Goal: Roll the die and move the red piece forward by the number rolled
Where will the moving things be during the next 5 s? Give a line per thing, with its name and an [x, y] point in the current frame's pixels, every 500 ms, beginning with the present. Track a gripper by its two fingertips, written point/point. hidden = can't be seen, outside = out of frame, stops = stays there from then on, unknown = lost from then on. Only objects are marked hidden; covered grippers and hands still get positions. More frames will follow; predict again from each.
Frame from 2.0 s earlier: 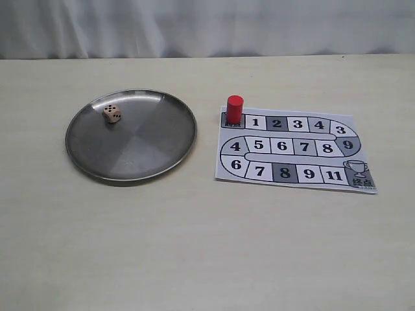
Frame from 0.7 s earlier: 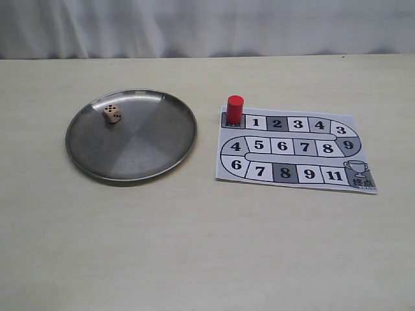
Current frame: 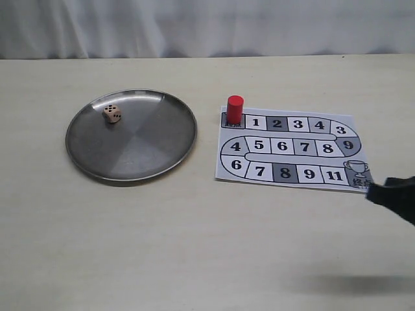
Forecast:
wooden die: [112, 114] [112, 114] hidden hidden hidden hidden hidden [221, 64] [272, 125] [286, 132] [293, 137]
robot's right gripper: [396, 185]/[399, 185] [192, 149]/[220, 139] [95, 117]/[129, 100] [80, 121]/[110, 103] [94, 111]/[97, 110] [79, 118]/[109, 100] [93, 84]/[109, 75] [222, 73]/[239, 65] [265, 129]/[281, 123] [277, 108]/[302, 98] [304, 60]/[307, 59]

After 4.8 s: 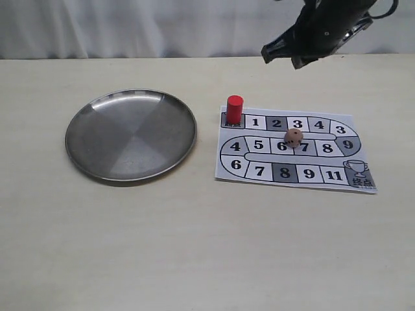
red cylindrical game piece: [234, 110] [234, 110] [234, 110] [234, 110] [234, 110] [234, 110] [234, 110] [238, 109] [239, 106] [254, 99] [259, 113]
robot's right gripper: [297, 63]/[300, 62] [302, 103]/[305, 102] [308, 157]/[310, 157] [304, 161]/[307, 160] [309, 150]/[311, 150] [253, 82]/[273, 80] [222, 99]/[253, 95] [229, 109]/[245, 106] [227, 96]/[245, 94] [248, 63]/[267, 60] [249, 118]/[266, 115]

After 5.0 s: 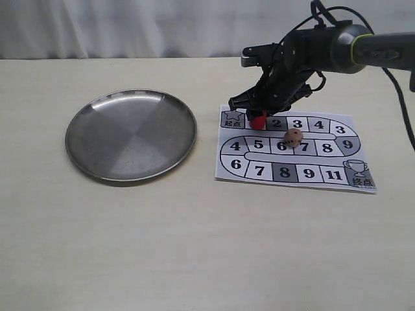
robot's right gripper: [249, 118]/[266, 115] [248, 116]/[265, 113] [243, 110]/[272, 105] [289, 13]/[292, 12] [342, 98]/[345, 97] [388, 171]/[392, 171] outside outside outside outside outside

